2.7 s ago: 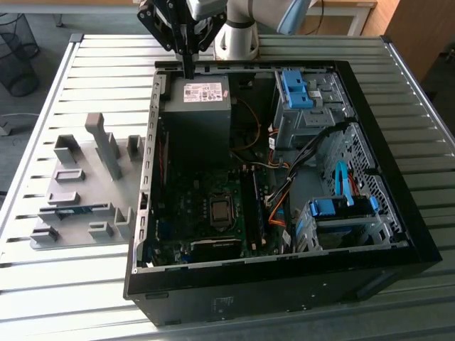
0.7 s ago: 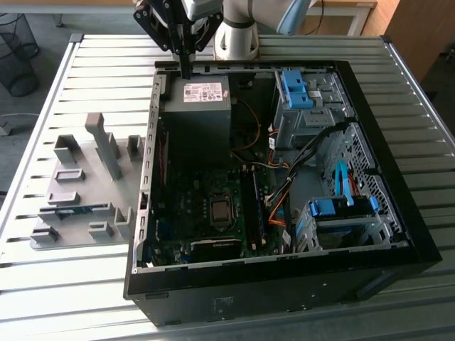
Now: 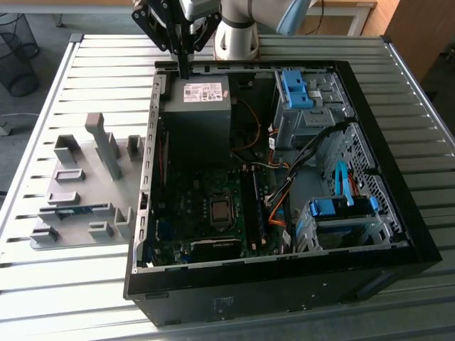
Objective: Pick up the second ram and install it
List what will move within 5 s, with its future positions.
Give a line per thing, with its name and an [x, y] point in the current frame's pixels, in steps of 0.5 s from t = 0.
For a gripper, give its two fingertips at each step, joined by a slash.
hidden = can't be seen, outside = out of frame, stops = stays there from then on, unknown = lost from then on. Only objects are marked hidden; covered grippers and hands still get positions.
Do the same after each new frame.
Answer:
black two-finger gripper: [183, 77]/[187, 77] [181, 77]/[185, 77] [180, 77]/[184, 77] [178, 77]/[183, 77] [178, 77]/[182, 77] [177, 77]/[181, 77] [175, 77]/[179, 77] [174, 77]/[178, 78] [173, 77]/[177, 78] [170, 77]/[175, 78] [167, 78]/[171, 78]

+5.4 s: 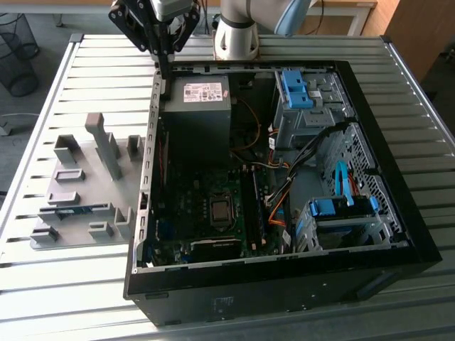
black two-finger gripper: [164, 78]/[168, 78] [162, 78]/[166, 78] [159, 78]/[163, 78] [156, 78]/[161, 79] [154, 78]/[159, 79] [152, 78]/[157, 79] [150, 78]/[155, 79] [149, 78]/[153, 79] [147, 78]/[151, 79] stops

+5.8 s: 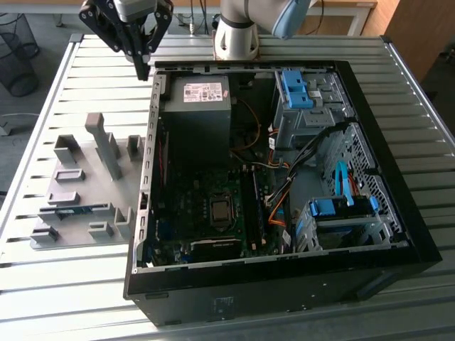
black two-finger gripper: [141, 79]/[145, 79] [139, 79]/[144, 79] [138, 79]/[142, 79] [137, 79]/[141, 79] [135, 79]/[139, 80] [134, 79]/[138, 80] [132, 79]/[137, 80] [131, 79]/[135, 80] stops

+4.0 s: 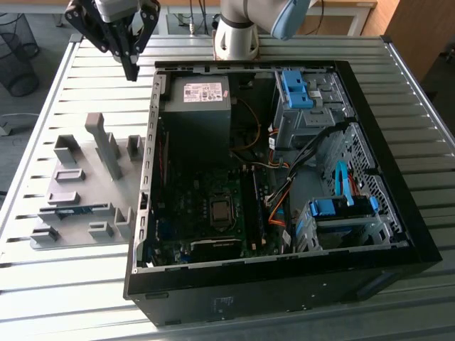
black two-finger gripper: [129, 79]/[134, 80] [128, 79]/[133, 80] [128, 79]/[132, 80] [126, 79]/[130, 80] [125, 80]/[129, 80] [123, 80]/[127, 80] [120, 80]/[124, 80] [117, 80]/[122, 80] [114, 80]/[118, 80] [111, 80]/[115, 80] [105, 80]/[109, 80]

